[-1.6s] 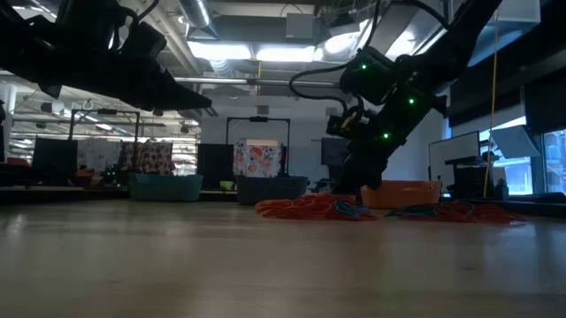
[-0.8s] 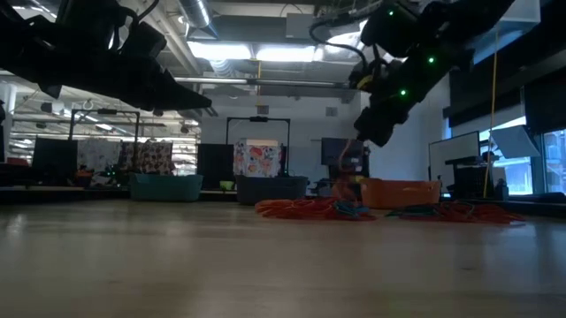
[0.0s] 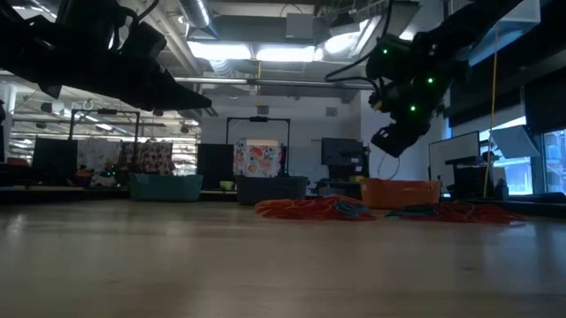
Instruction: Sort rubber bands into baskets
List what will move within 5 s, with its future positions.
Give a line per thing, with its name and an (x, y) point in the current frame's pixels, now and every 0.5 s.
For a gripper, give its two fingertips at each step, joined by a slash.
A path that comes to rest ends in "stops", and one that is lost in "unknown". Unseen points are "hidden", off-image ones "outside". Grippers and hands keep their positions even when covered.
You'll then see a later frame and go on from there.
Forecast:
orange rubber band: (279, 204) (279, 204) (279, 204) (279, 204) (279, 204) (281, 206) (281, 198) (300, 186) (343, 157) (373, 159) hidden
robot's right gripper: (393, 153)/(394, 152) (383, 164)/(391, 160) (320, 133)/(326, 134) (295, 174)/(299, 174) (280, 202)/(284, 200) (287, 205)/(287, 205) (290, 190)/(290, 190) (304, 173)/(305, 173) (351, 142)/(351, 142) (391, 143)/(391, 143) (385, 160)/(392, 154)

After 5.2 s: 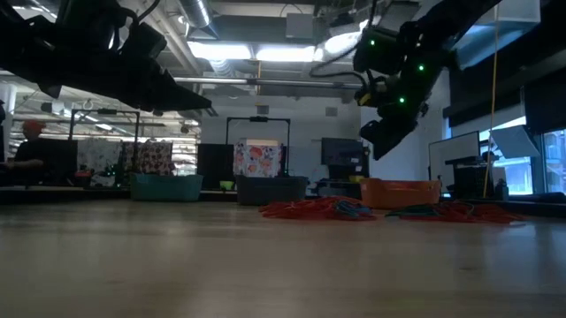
orange rubber band: (341, 200) (341, 200) (342, 197) (343, 194) (359, 172) (375, 152) hidden hidden hidden hidden hidden
robot's right gripper: (373, 158)/(382, 150) (341, 156)/(345, 155) (345, 196)/(349, 191) (347, 201)/(347, 200) (360, 158)/(360, 158) (383, 151)/(383, 151) (375, 159)/(382, 155) (333, 146)/(336, 147) (330, 187)/(331, 183) (327, 198)/(328, 194) (327, 192)/(327, 192)

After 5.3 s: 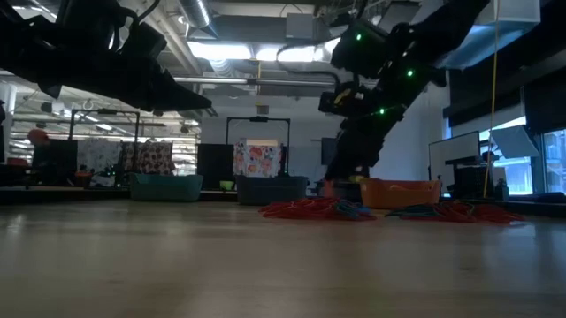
orange rubber band: (329, 190) (351, 150) (381, 152) (395, 162) hidden hidden hidden hidden hidden hidden hidden
robot's right gripper: (327, 177)/(327, 177) (349, 137)/(349, 137) (375, 136)/(375, 135) (391, 146)/(392, 146) (395, 169)/(398, 167) (367, 160)/(371, 158) (325, 166)/(328, 166) (314, 196)/(317, 195) (323, 210)/(327, 208) (325, 209)/(326, 208) (331, 173)/(331, 173)

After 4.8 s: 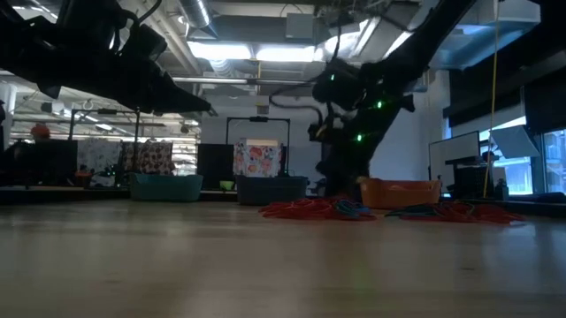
thin dark rubber band: (305, 204) (305, 204) (305, 204) (305, 204) (305, 204) (305, 204) (305, 204) (305, 204) (305, 204) (302, 192) (295, 163)
robot's right gripper: (326, 195)/(327, 195) (352, 145)/(352, 145) (386, 154)/(388, 152) (348, 157)/(356, 156) (300, 182)/(307, 181) (303, 201)/(308, 199) (306, 187)/(306, 187) (307, 193)/(313, 193) (304, 203)/(306, 203) (295, 167)/(295, 167) (284, 128)/(284, 128)

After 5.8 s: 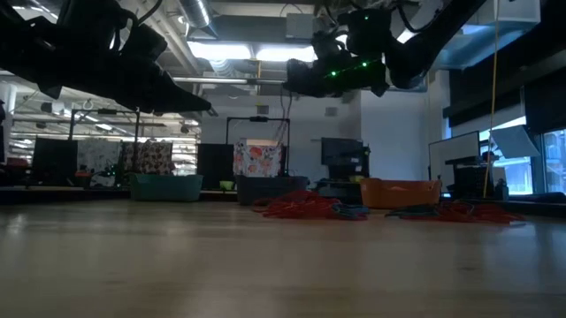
thin dark rubber band: (284, 117) (287, 138) (280, 170) hidden hidden hidden hidden hidden hidden hidden hidden
thin dark rubber band: (305, 200) (305, 200) (305, 200) (305, 200) (305, 200) (305, 200) (305, 200) (305, 200) (305, 198) (306, 188) (307, 178)
robot's right gripper: (284, 86)/(285, 86) (278, 97)/(279, 97) (282, 155)/(286, 154) (291, 150)/(295, 152) (288, 194)/(289, 192) (292, 196)/(292, 195) (276, 169)/(276, 169) (305, 188)/(308, 182) (304, 193)/(305, 186) (307, 200)/(307, 197) (298, 159)/(299, 159)

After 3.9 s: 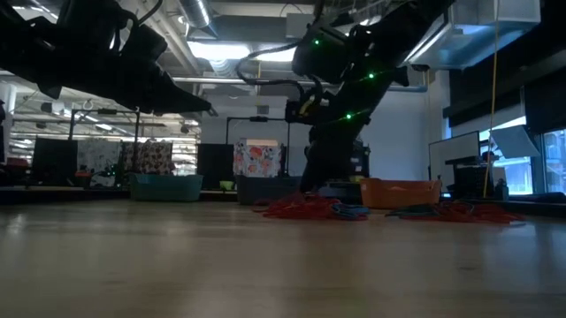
thin dark rubber band: (305, 200) (306, 190) (307, 180) (284, 152) (277, 146) hidden hidden hidden hidden hidden hidden
robot's right gripper: (302, 190)/(305, 182) (306, 202)/(306, 198) (301, 170)/(301, 169) (282, 126)/(283, 126) (279, 116)/(279, 116) (281, 143)/(282, 143) (292, 153)/(300, 150) (288, 164)/(291, 161) (277, 191)/(286, 185) (287, 198)/(290, 196) (290, 187)/(290, 186)

